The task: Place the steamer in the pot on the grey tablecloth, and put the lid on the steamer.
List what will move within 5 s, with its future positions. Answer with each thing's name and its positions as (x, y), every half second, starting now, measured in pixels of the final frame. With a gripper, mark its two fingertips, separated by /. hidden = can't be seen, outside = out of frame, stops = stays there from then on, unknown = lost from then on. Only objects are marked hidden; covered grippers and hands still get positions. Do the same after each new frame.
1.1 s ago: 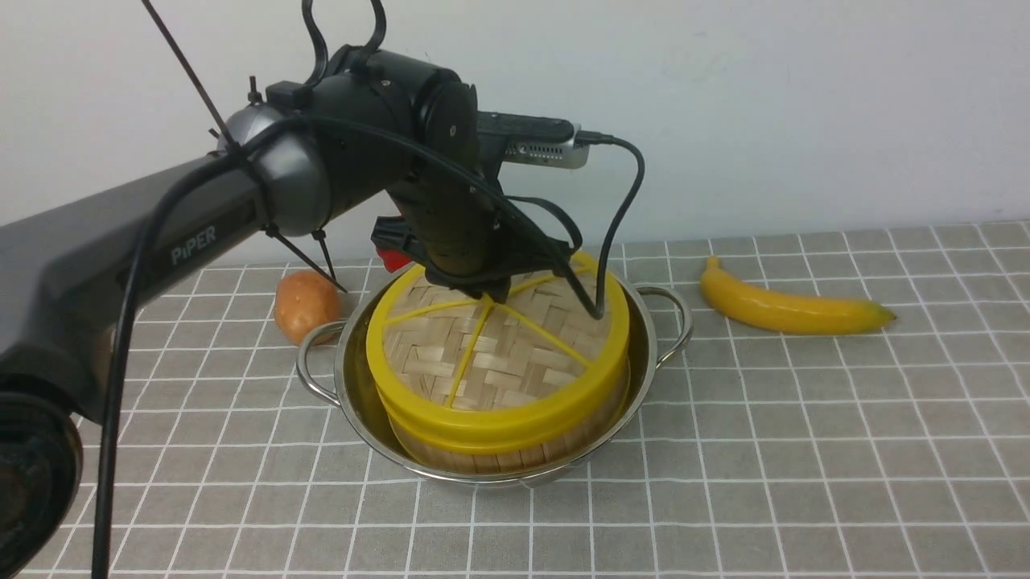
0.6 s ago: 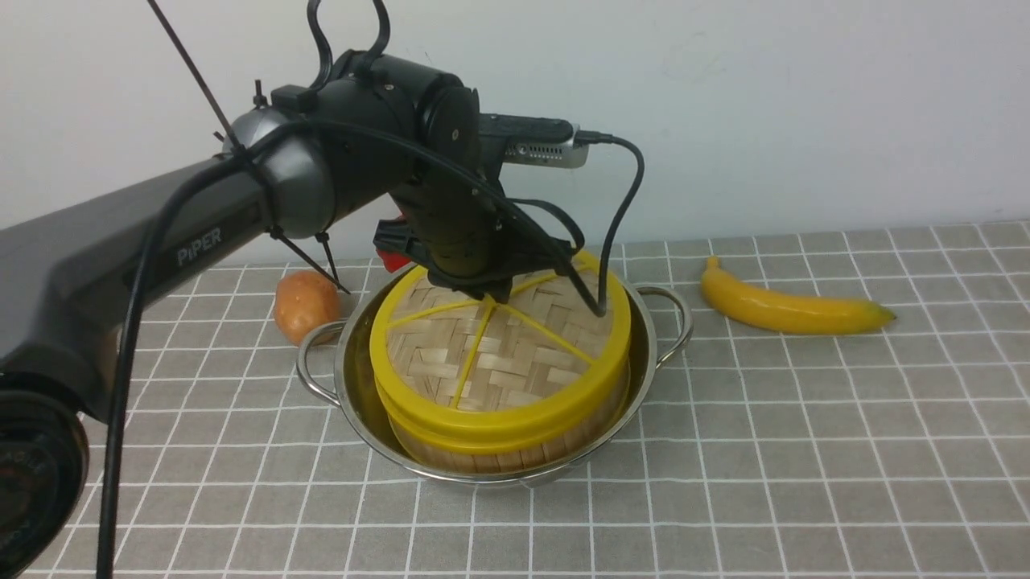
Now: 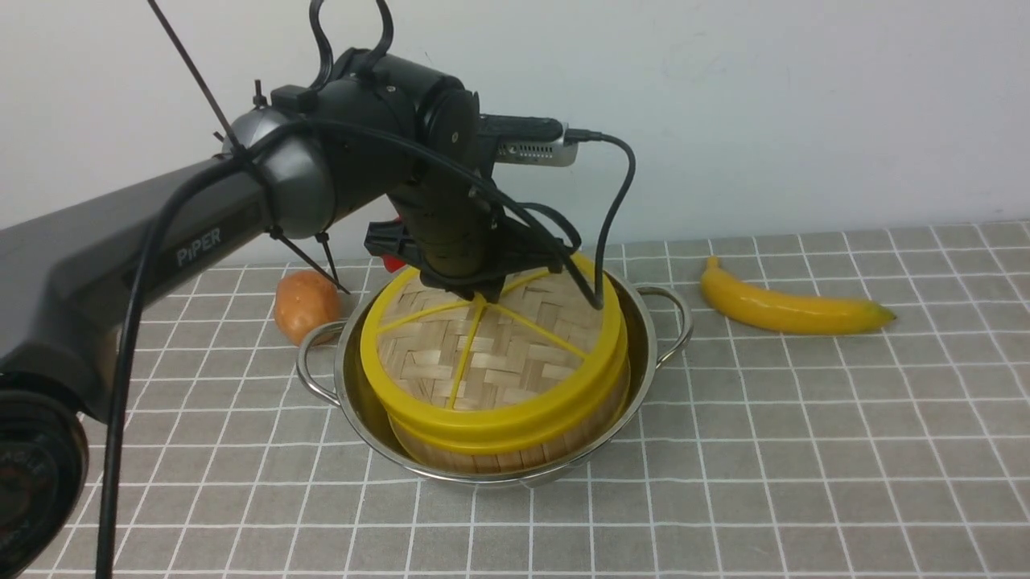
robot's left gripper: (479, 289)/(493, 290) (490, 298)/(504, 299) (489, 299)/(504, 299) (488, 296)/(503, 296) (481, 296)/(496, 297) (481, 296)/(496, 296) (481, 300)/(498, 300) (456, 280)/(532, 284) (447, 190)/(517, 187) (255, 47)/(303, 54) outside

